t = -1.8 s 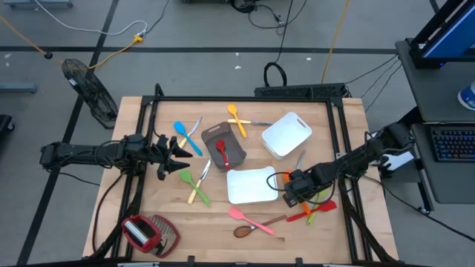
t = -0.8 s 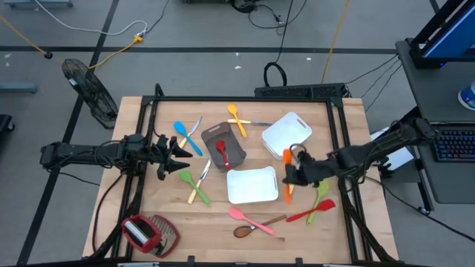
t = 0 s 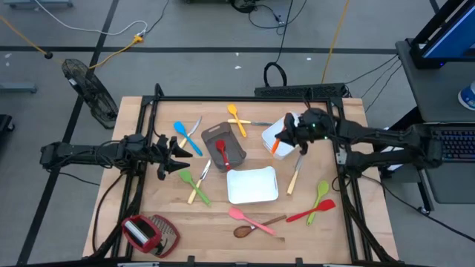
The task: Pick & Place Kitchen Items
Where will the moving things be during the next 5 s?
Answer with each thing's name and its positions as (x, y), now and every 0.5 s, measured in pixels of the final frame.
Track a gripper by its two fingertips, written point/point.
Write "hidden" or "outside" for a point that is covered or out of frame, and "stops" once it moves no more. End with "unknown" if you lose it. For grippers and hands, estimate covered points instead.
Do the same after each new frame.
robot's left gripper: (193, 157)/(190, 166) (193, 157)/(191, 165) (193, 157)/(191, 165) (193, 157)/(191, 165) (193, 157)/(191, 165) (193, 157)/(191, 166) (193, 157)/(191, 166) (193, 157)/(191, 166) (192, 152)/(189, 161) (191, 149)/(187, 157) (190, 142)/(185, 148)
robot's right gripper: (276, 136)/(276, 137) (274, 140)/(275, 142) (274, 136)/(275, 138) (275, 132)/(277, 135) (273, 130)/(276, 136) (270, 128)/(271, 130) (277, 146)/(277, 146) (280, 167)/(280, 167) (286, 180)/(286, 180) (290, 168)/(290, 168) (300, 161)/(300, 161)

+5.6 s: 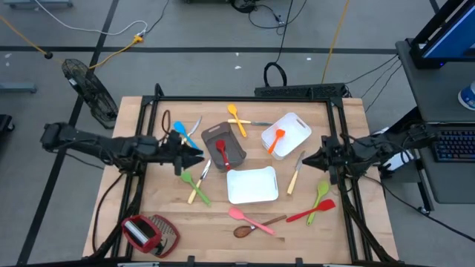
robot's left gripper: (204, 153)/(205, 159) (203, 168)/(208, 173) (195, 180)/(204, 180) (199, 177)/(208, 178) (193, 185)/(203, 183) (194, 193)/(204, 190) (195, 197)/(205, 194) (198, 199)/(208, 195) stops
robot's right gripper: (302, 162)/(302, 162) (301, 171)/(301, 171) stops

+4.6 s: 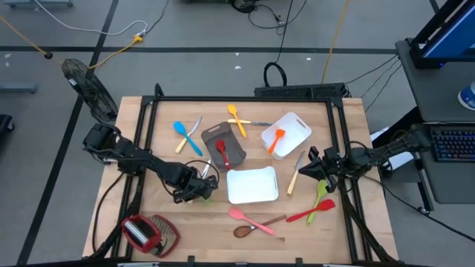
green silicone spoon: (196, 186) (198, 186) (201, 185) (203, 179) (209, 164) (219, 151) (224, 139) (246, 134) (260, 134) stops
robot's left gripper: (199, 196)/(209, 192) (200, 196)/(206, 193) (206, 196)/(207, 195) (209, 188)/(210, 188) (216, 175)/(217, 175) (226, 162)/(227, 162) (228, 150)/(229, 150) (250, 151)/(251, 151) (260, 149)/(261, 150) stops
robot's right gripper: (298, 173)/(298, 173) (298, 173)/(298, 173) (298, 173)/(298, 173) (298, 173)/(298, 173) (298, 172)/(298, 172) (297, 157)/(297, 157) (297, 155)/(297, 155) (287, 153)/(287, 150) (277, 146)/(277, 142) (262, 146)/(264, 142) (256, 144)/(258, 140)

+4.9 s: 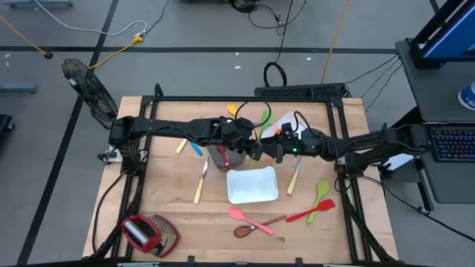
green silicone spoon: (260, 133) (261, 133) (264, 134) (266, 134) (269, 134) (276, 135) (283, 138) stops
robot's left gripper: (259, 147)/(260, 148) (259, 150)/(260, 151) (262, 150)/(263, 151) (261, 148)/(263, 150) (253, 145)/(257, 150) (251, 143)/(255, 148) (255, 138)/(259, 144) (257, 138)/(261, 143) (259, 139)/(263, 144) (260, 142)/(263, 148) (260, 144)/(263, 150)
robot's right gripper: (256, 144)/(258, 140) (256, 141)/(258, 137) (257, 137)/(258, 136) (258, 136)/(258, 136) (263, 136)/(263, 136) (279, 130)/(279, 131) (282, 135)/(282, 135) (281, 138)/(281, 138) (280, 136)/(280, 137) stops

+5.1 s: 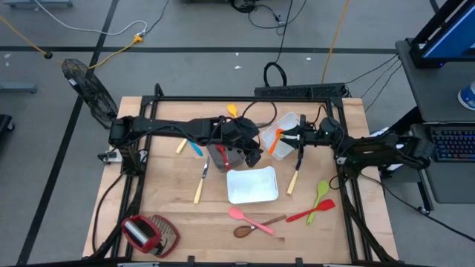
robot's left gripper: (260, 145)/(263, 151) (260, 145)/(263, 151) (260, 145)/(263, 151) (259, 145)/(263, 151) (259, 145)/(262, 151) (259, 145)/(262, 151) (259, 151)/(262, 157) (242, 145)/(247, 149) (208, 131)/(215, 132) (201, 132)/(209, 132) (202, 134)/(209, 133)
robot's right gripper: (280, 132)/(279, 138) (278, 138)/(278, 141) (278, 137)/(279, 139) (278, 133)/(278, 140) (279, 133)/(277, 140) (285, 130)/(282, 134) (293, 132)/(291, 133) (295, 138)/(295, 138) (301, 145)/(301, 145) (289, 149)/(289, 149) (283, 142)/(283, 142)

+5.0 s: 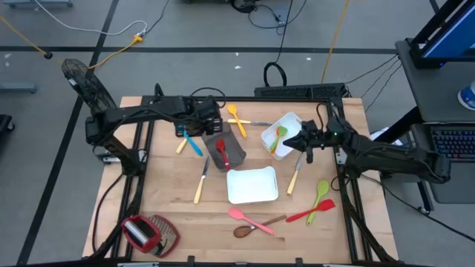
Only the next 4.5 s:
robot's left gripper: (202, 134)/(209, 133) (194, 133)/(201, 131) (180, 128)/(187, 126) (188, 123)/(194, 120) (187, 121)/(194, 118) (183, 136)/(189, 133) (184, 139)/(189, 134) (184, 145)/(189, 141) stops
robot's right gripper: (283, 142)/(283, 142) (285, 144)/(285, 144) (285, 145)/(285, 145) (286, 146)/(286, 146) (286, 146)/(286, 146) (286, 148)/(286, 148) (287, 152)/(287, 152) stops

